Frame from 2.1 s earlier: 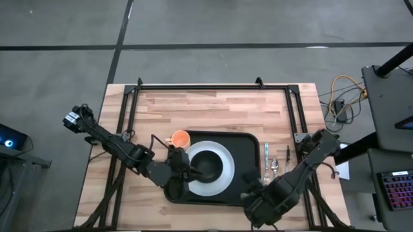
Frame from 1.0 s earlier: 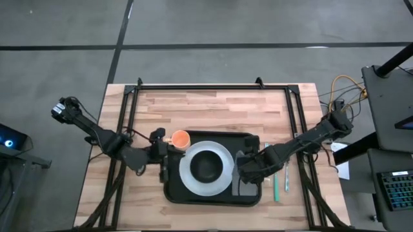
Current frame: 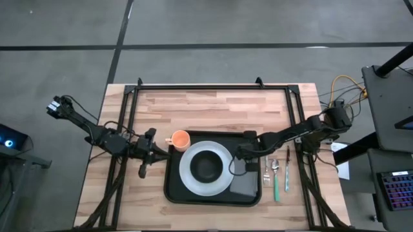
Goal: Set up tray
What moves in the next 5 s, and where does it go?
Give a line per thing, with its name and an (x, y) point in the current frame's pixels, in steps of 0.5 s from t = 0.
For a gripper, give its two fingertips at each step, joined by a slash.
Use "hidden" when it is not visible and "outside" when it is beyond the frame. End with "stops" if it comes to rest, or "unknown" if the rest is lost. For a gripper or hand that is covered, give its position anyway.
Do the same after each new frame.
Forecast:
robot's right gripper: (244, 153)/(244, 153) (238, 150)/(238, 150) (240, 150)/(240, 150) (238, 151)/(238, 148) (239, 140)/(241, 135) (259, 154)/(256, 148) (270, 159)/(264, 154) (269, 162)/(264, 159) (271, 167)/(266, 164) (267, 167)/(263, 165) (267, 167)/(264, 165)

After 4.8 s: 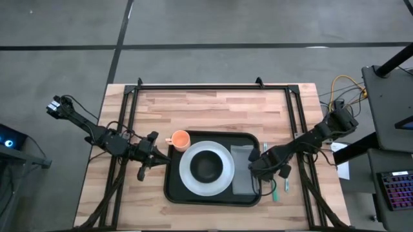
black tray: (212, 168) (212, 168) (212, 168) (212, 168) (212, 168) (212, 168) (212, 168) (211, 167) (209, 165) (207, 163) (206, 162)
white plate: (206, 168) (206, 168) (206, 168) (206, 168) (206, 168) (206, 168) (206, 168) (205, 167) (202, 166) (200, 164) (199, 164)
black bowl: (206, 166) (206, 166) (206, 166) (206, 166) (206, 166) (206, 166) (206, 166) (205, 165) (202, 164) (200, 162) (199, 162)
orange mug: (180, 140) (180, 140) (180, 140) (180, 140) (180, 140) (180, 140) (180, 140) (178, 140) (175, 139) (172, 138) (170, 138)
gray napkin: (245, 170) (245, 170) (245, 170) (245, 170) (245, 170) (245, 170) (245, 170) (243, 169) (240, 166) (237, 163) (236, 162)
fork with pale blue handle: (266, 164) (266, 164) (266, 164) (266, 164) (267, 164) (267, 164) hidden hidden hidden (251, 153) (245, 156)
robot's right gripper: (267, 167)/(264, 165) (266, 167)/(263, 165) (266, 167)/(262, 165) (266, 167)/(263, 165) (269, 167)/(266, 165) (269, 166)/(267, 164) (269, 166)/(268, 165) (267, 165)/(267, 165) (267, 157)/(267, 157) (253, 150)/(253, 150) (246, 153)/(246, 153)

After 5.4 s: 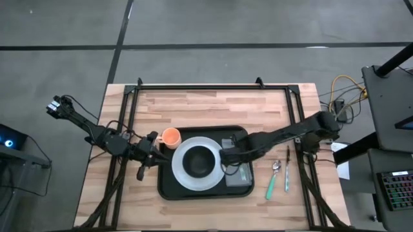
fork with pale blue handle: (238, 160) (235, 161) (232, 162) stops
robot's left gripper: (170, 161)/(170, 162) (167, 163)/(167, 164) (164, 166)/(164, 167) (164, 166)/(163, 167) (163, 168)/(163, 169) (163, 169)/(162, 170) (162, 170)/(162, 171) (162, 170)/(161, 171) (159, 176)/(158, 177) stops
robot's right gripper: (237, 154)/(237, 154) (225, 156)/(225, 156) (230, 155)/(230, 155) (231, 156)/(231, 156) (228, 159)/(229, 159) (227, 157)/(230, 156) (251, 149)/(255, 148) (263, 158)/(270, 157) (281, 168)/(289, 168) (284, 166)/(291, 166) (285, 167)/(292, 167)

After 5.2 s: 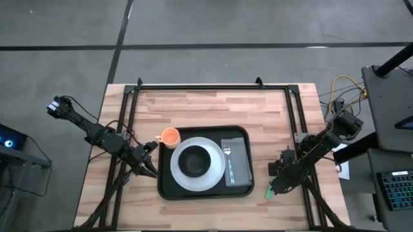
knife with pale blue handle: (287, 169) (287, 169) (287, 169) (287, 169) (286, 169) hidden (280, 172) (275, 175) stops
robot's right gripper: (285, 168)/(291, 168) (285, 168)/(289, 168) (285, 168)/(289, 168) (283, 167)/(287, 167) (283, 167)/(285, 167) (284, 173)/(284, 173) (279, 166)/(279, 166) (259, 155)/(260, 155) (271, 165)/(272, 165) (274, 175)/(281, 173) (277, 177)/(284, 174)

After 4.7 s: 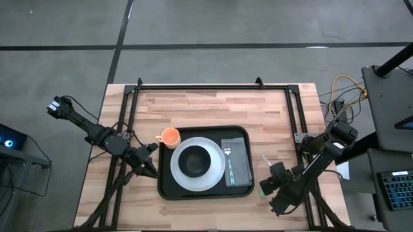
knife with pale blue handle: (274, 175) (274, 175) (274, 175) (274, 173) (273, 169) (260, 164) (240, 161) (235, 161) stops
robot's right gripper: (272, 177)/(279, 175) (279, 178)/(285, 175) (277, 179)/(282, 176) (279, 178)/(280, 177) (284, 176)/(285, 176) (260, 173)/(261, 173) (239, 168)/(240, 168) (236, 168)/(236, 168) (234, 165)/(236, 165) (232, 166)/(236, 165) (252, 172)/(257, 172)

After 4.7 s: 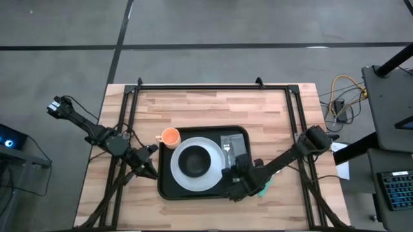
spoon with green handle: (270, 179) (270, 179) (270, 179) (270, 179) (270, 179) (268, 178) (267, 178) (267, 178) (258, 170) (249, 163) (240, 155)
robot's right gripper: (234, 165)/(238, 163) (257, 179)/(263, 178) (267, 177)/(274, 177) (268, 176)/(275, 178) (267, 174)/(273, 175) (266, 174)/(268, 174) (266, 175)/(268, 175) (267, 175)/(268, 175) (268, 174)/(269, 174) (246, 156)/(247, 155) (237, 151)/(238, 150)

